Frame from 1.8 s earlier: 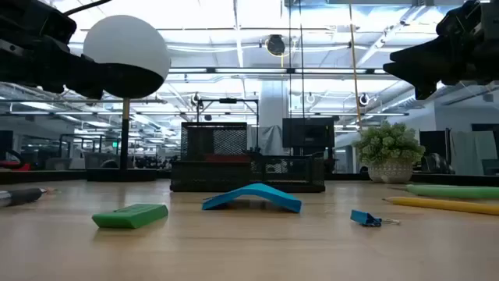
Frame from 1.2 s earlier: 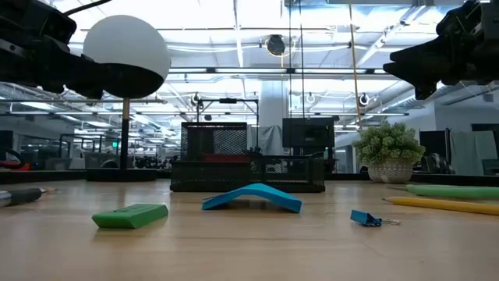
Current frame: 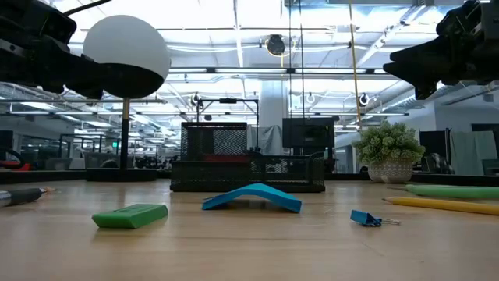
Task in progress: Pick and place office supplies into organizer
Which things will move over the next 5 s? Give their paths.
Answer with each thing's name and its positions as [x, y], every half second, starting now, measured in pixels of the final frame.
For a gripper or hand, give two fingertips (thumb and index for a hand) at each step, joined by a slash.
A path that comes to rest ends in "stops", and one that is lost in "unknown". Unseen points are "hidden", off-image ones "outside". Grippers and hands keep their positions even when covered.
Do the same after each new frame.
robot's right gripper: [384, 75]/[378, 83] [384, 75]/[378, 83] [384, 75]/[378, 83] [384, 75]/[378, 83] [384, 74]/[378, 83] [384, 71]/[379, 85] outside/[392, 15] outside outside outside outside

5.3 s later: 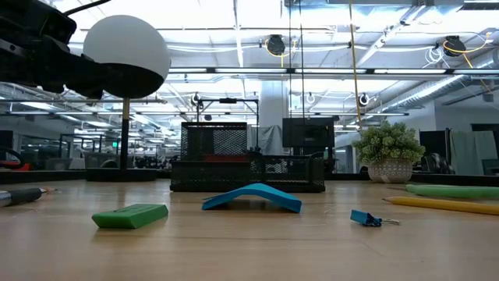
robot's right gripper: outside [365, 18]/[369, 29] [369, 33]/[377, 42] [418, 37]/[427, 46] [451, 49]/[444, 67] [448, 57]/[441, 73] [415, 118]/[423, 127] [404, 145]/[414, 147] [451, 143]/[456, 145] outside outside

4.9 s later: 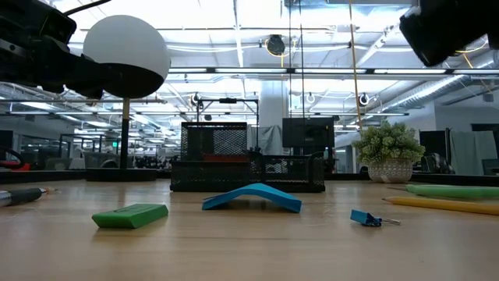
yellow pencil: [457, 206] [457, 206] [457, 206] [457, 206] [457, 206] [455, 206] [455, 206] [454, 206] [452, 206] [446, 189] [440, 138]

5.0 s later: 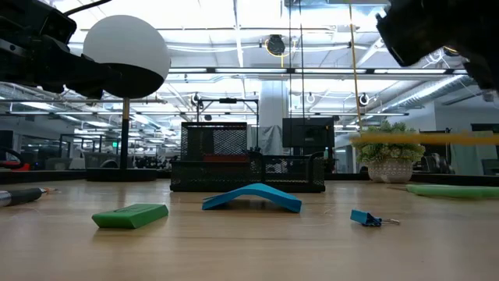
yellow pencil: [440, 138] [386, 51] hidden hidden hidden hidden hidden hidden hidden hidden hidden
robot's left gripper: [119, 76]/[109, 71] [119, 76]/[109, 71] [119, 76]/[109, 71] [119, 76]/[109, 71] [121, 59]/[115, 42] [117, 13]/outside outside outside outside outside outside
robot's right gripper: outside [386, 49]/[386, 49] outside outside outside outside outside outside outside outside outside

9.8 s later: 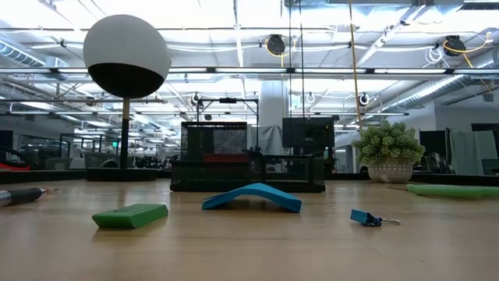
yellow pencil: hidden hidden hidden hidden hidden hidden [199, 15] [202, 32] [212, 52] [220, 72] [225, 88]
passerby's hand: outside outside outside outside [486, 145]/[488, 150] [465, 133]/[463, 137] [425, 125]/[420, 129] [360, 127]/[356, 131] [298, 124]/[294, 127] [240, 116]/[235, 120] [167, 117]/[161, 122]
robot's left gripper: outside outside outside outside outside outside [212, 19]/[212, 19] [212, 41]/[212, 41] [227, 63]/[227, 63] [234, 78]/[234, 78] [238, 97]/[238, 97]

